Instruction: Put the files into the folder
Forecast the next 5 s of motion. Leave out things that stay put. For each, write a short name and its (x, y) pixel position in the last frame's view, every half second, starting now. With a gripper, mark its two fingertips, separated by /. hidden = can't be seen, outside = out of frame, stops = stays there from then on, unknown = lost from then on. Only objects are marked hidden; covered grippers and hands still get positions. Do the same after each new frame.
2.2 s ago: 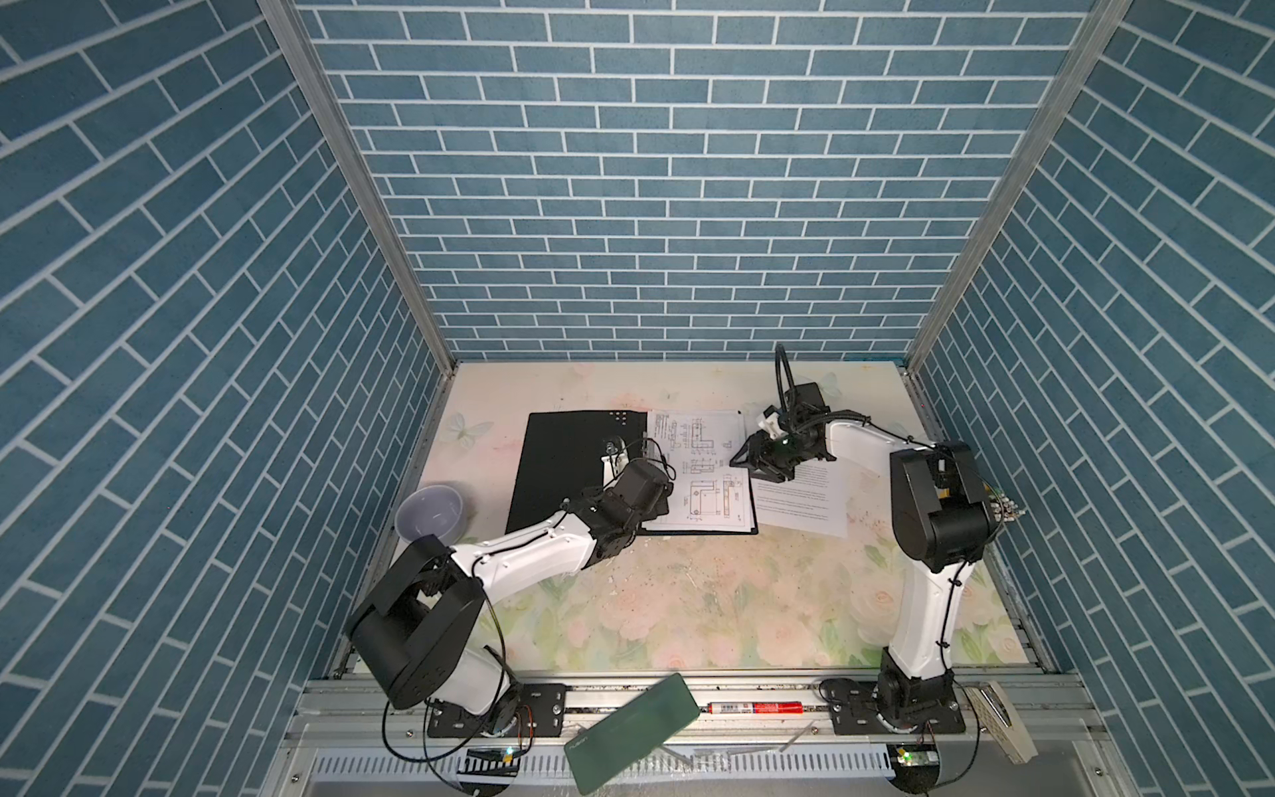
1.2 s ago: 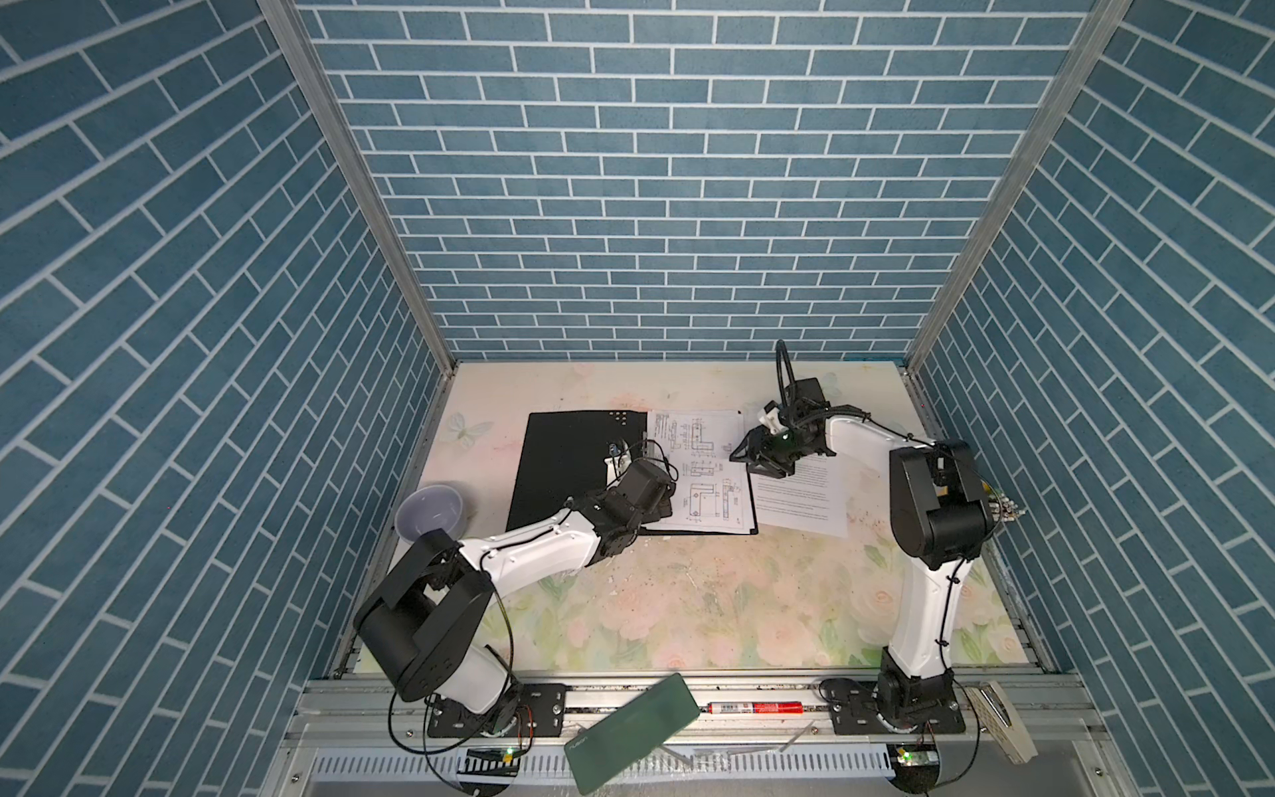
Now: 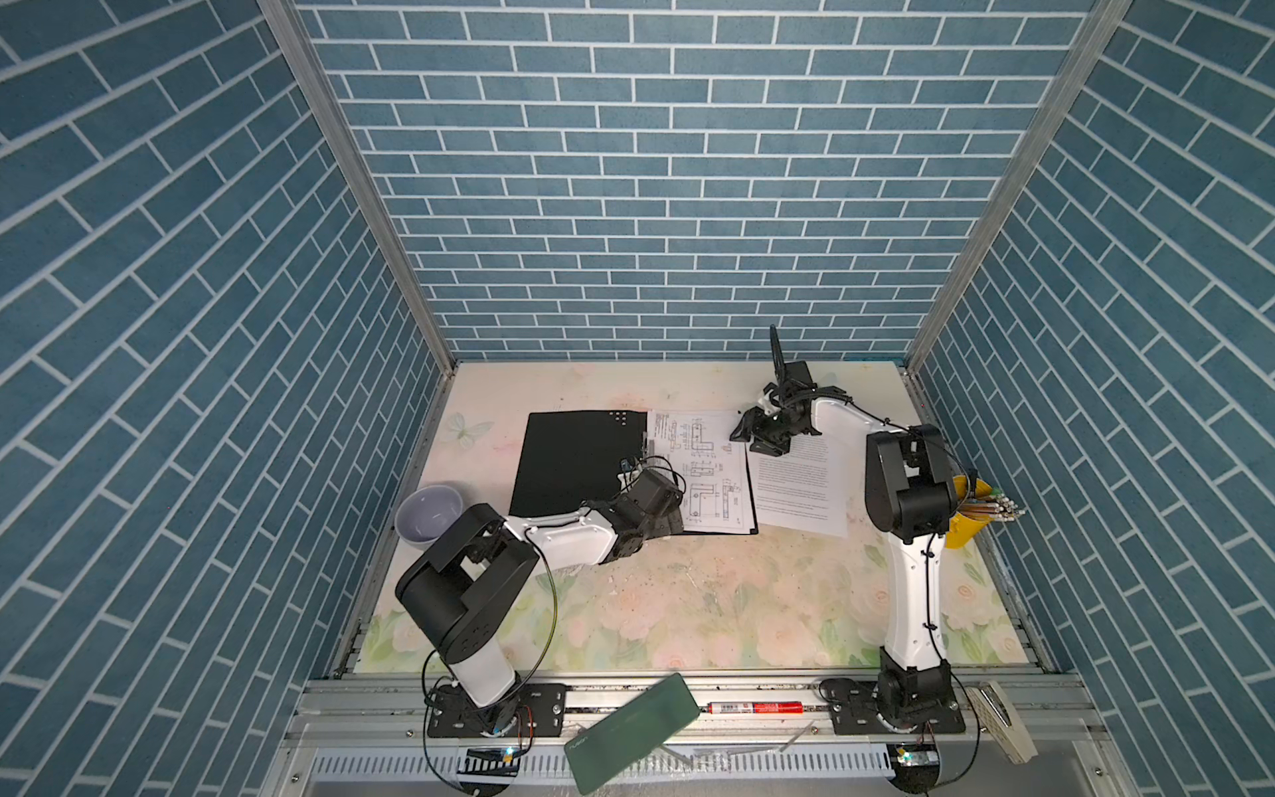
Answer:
robot's left gripper: (627, 520)/(672, 510) (637, 518)/(680, 509) (638, 519)/(681, 510) (631, 519)/(675, 510) (625, 513)/(673, 505) (639, 494)/(686, 485) (681, 474)/(729, 469) (729, 456)/(775, 455) (741, 464)/(786, 465) (745, 473)/(790, 476) (748, 477)/(793, 479)
robot's right gripper: (731, 438)/(749, 448) (727, 433)/(745, 443) (725, 431)/(742, 440) (721, 431)/(739, 441) (715, 431)/(733, 441) (712, 432)/(732, 442) (743, 419)/(768, 431) (828, 463)/(858, 484) (831, 474)/(860, 497) stops

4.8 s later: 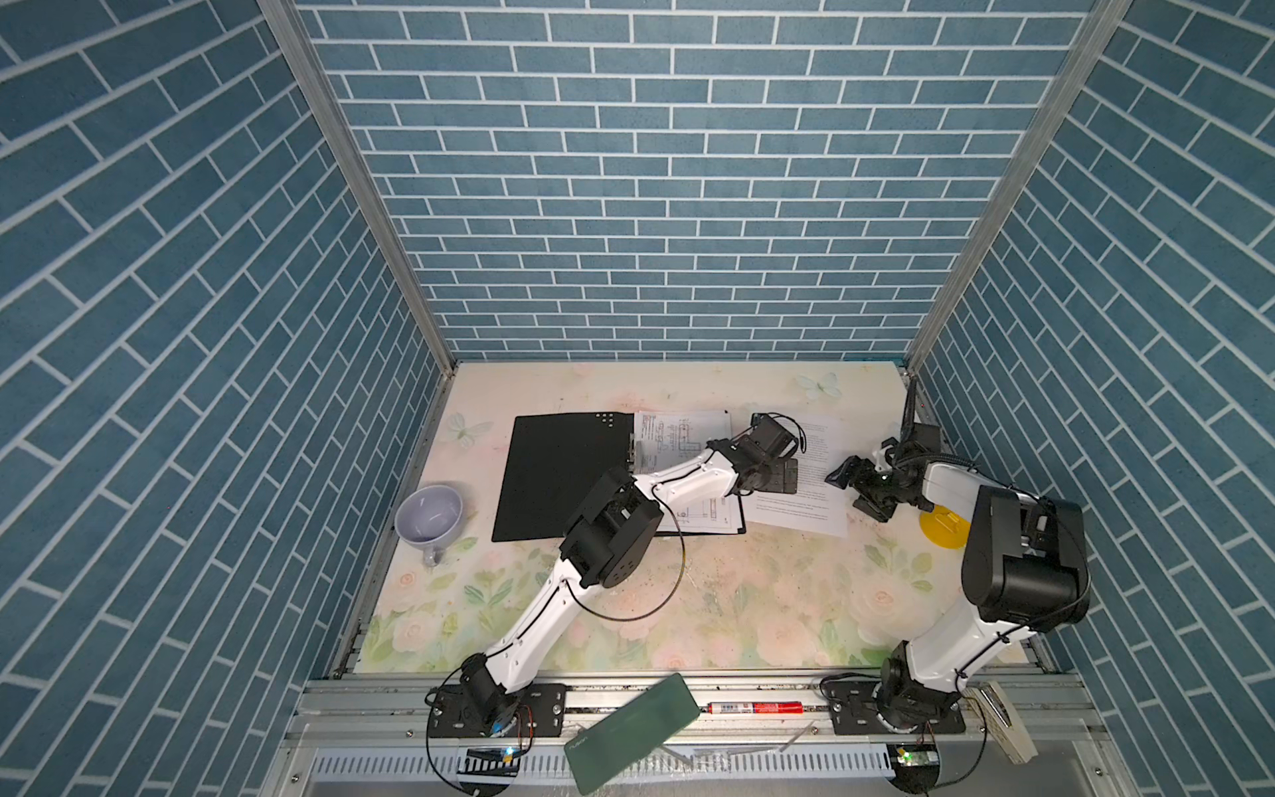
white sheet with printed text: (795, 472) (795, 472) (795, 472) (795, 472) (799, 470) (803, 464) (804, 460) (806, 455) stops
robot's left gripper: (747, 476)/(792, 479) (750, 478)/(795, 479) (746, 477)/(791, 481) (741, 478)/(786, 482) (747, 483)/(793, 486) (757, 483)/(802, 483) (766, 482)/(809, 478) (773, 484)/(815, 479) (779, 488)/(811, 483) (788, 483)/(809, 478) (788, 479)/(805, 473)

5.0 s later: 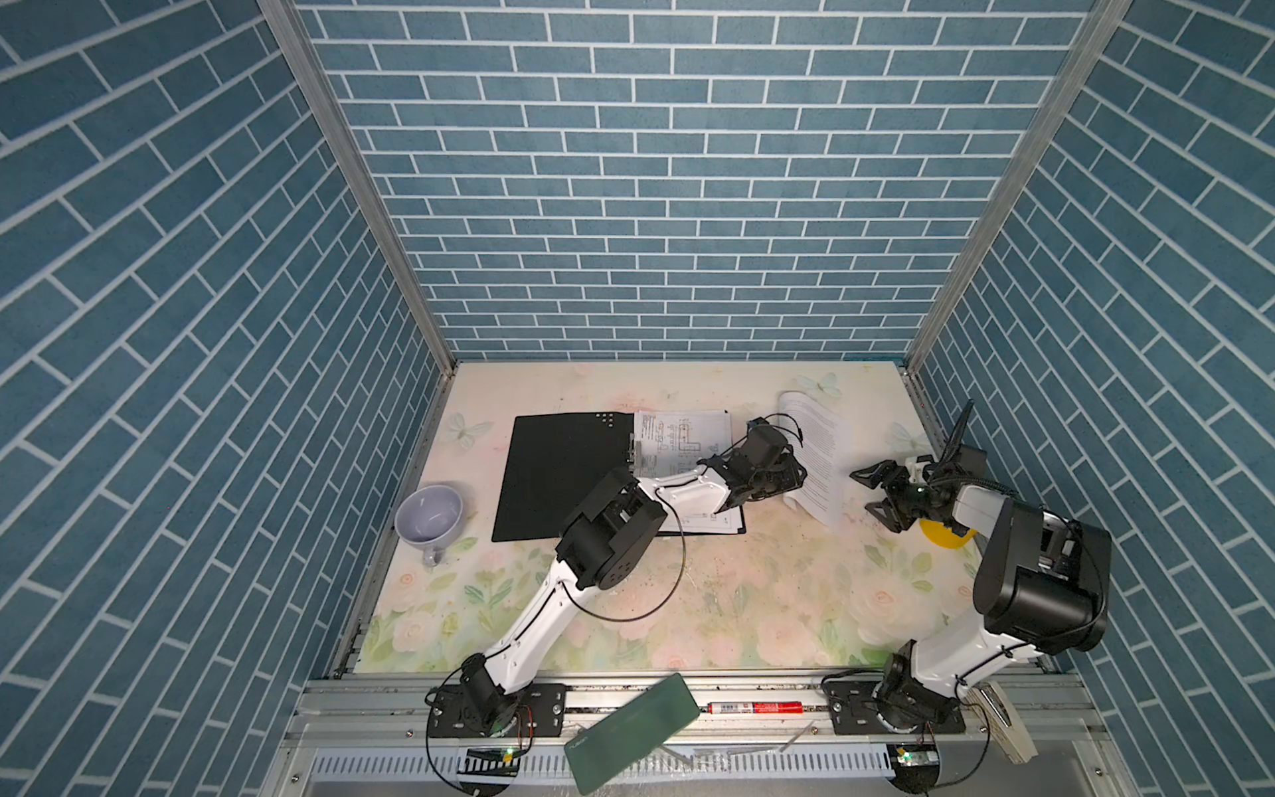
white sheet with printed text: (813, 450) (811, 445) (811, 438) (814, 431) (818, 425) (823, 419) (829, 415) (829, 421) (829, 427) stops
robot's left gripper: (790, 477)/(806, 472) (797, 470)/(811, 464) (801, 466)/(815, 458) (809, 458)/(821, 450) (815, 453)/(827, 445) (821, 448)/(831, 440) (827, 443)/(837, 434) (826, 449)/(835, 441) (814, 457)/(824, 449) (810, 461)/(821, 452) (805, 464)/(817, 454)
robot's right gripper: (851, 475)/(865, 505) (847, 475)/(859, 503) (846, 467)/(853, 496) (847, 459)/(851, 489) (852, 446)/(849, 474) (854, 441)/(848, 469) (856, 436)/(847, 463) (858, 434)/(848, 455) stops

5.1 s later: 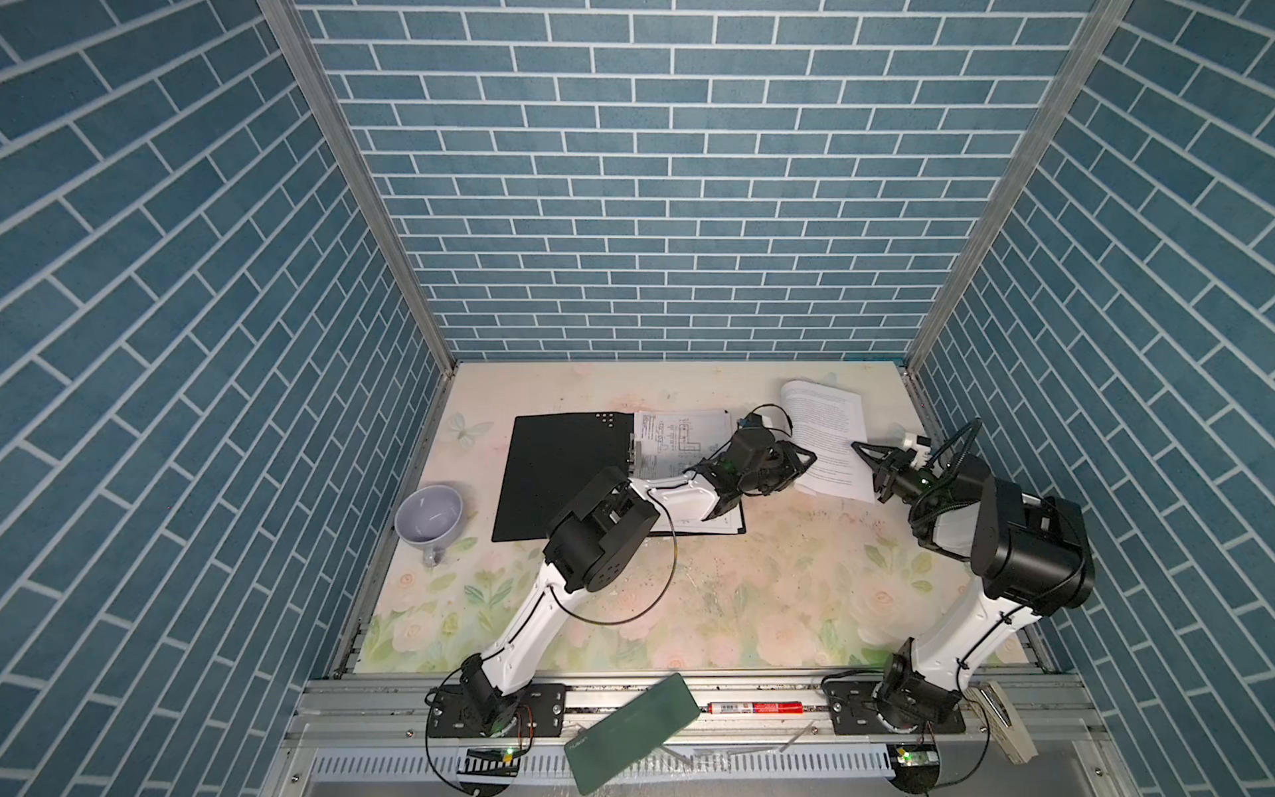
white sheet with printed text: (829, 438) (827, 438) (821, 437) (811, 416) (748, 400) (699, 410) (689, 466) stops
robot's left gripper: (803, 465)/(815, 455) (802, 466)/(814, 456) (791, 469)/(809, 456) (727, 442)/(764, 423) (637, 440)/(680, 427) (584, 463)/(627, 447) (585, 488)/(627, 471) (602, 498)/(640, 479) (611, 507)/(647, 489) stops
robot's right gripper: (853, 444)/(850, 452) (851, 448)/(850, 450) (847, 446)/(847, 446) (826, 397)/(826, 397) (735, 377)/(736, 377) (733, 412)/(733, 412) (722, 461)/(723, 461) (720, 466)/(720, 467) (719, 468)/(719, 469) (716, 469)/(716, 470) (717, 472)/(730, 485)

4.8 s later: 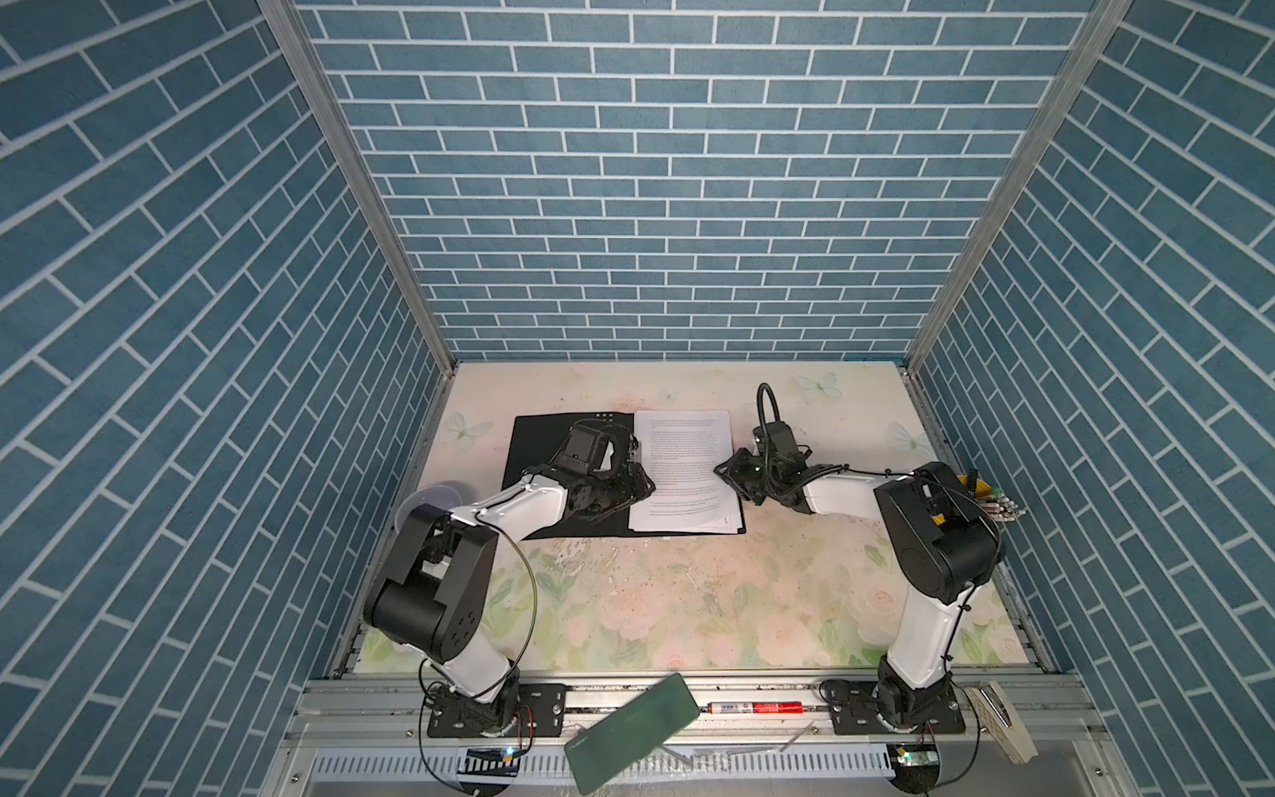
robot's right gripper: (715, 470)/(723, 478) (727, 462)/(748, 477) (737, 437)/(758, 451) (722, 422)/(741, 435) (716, 418)/(734, 431) (711, 414)/(728, 426) (710, 413)/(728, 426) (710, 414)/(728, 427) (709, 414)/(726, 427) (708, 414)/(725, 427) (718, 415)/(736, 429)

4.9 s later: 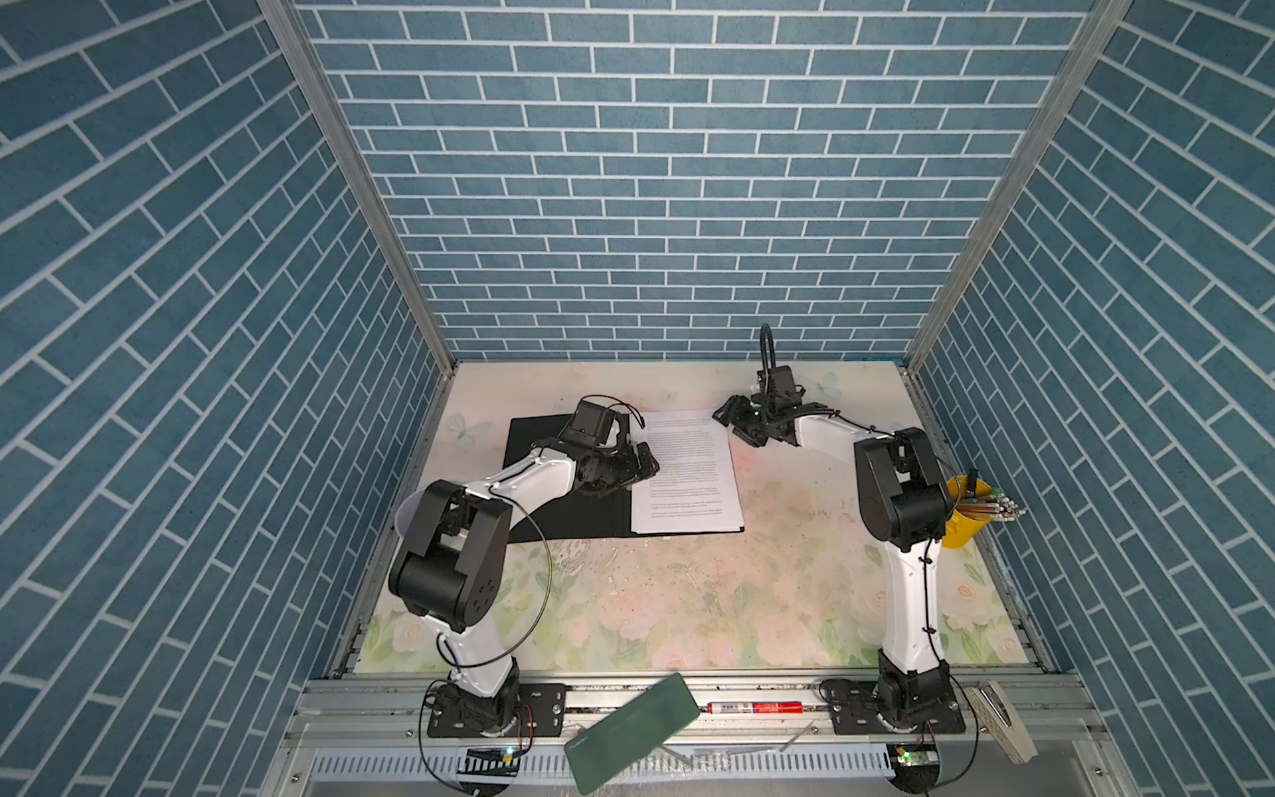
black folder: (620, 472) (620, 472) (628, 472) (644, 472) stops
white sheet with printed text: (683, 470) (685, 469) (693, 468) (710, 467) stops
robot's left gripper: (618, 484)/(658, 468) (625, 475)/(662, 460) (632, 474)/(668, 456) (653, 472)/(686, 452) (660, 471)/(692, 452) (645, 447)/(678, 429) (650, 438)/(680, 422) (658, 434)/(685, 417) stops
robot's right gripper: (714, 415)/(733, 428) (734, 424)/(752, 439) (745, 425)/(764, 441) (761, 430)/(779, 446) (772, 438)/(791, 455) (778, 442)/(796, 460) (784, 447)/(803, 467) stops

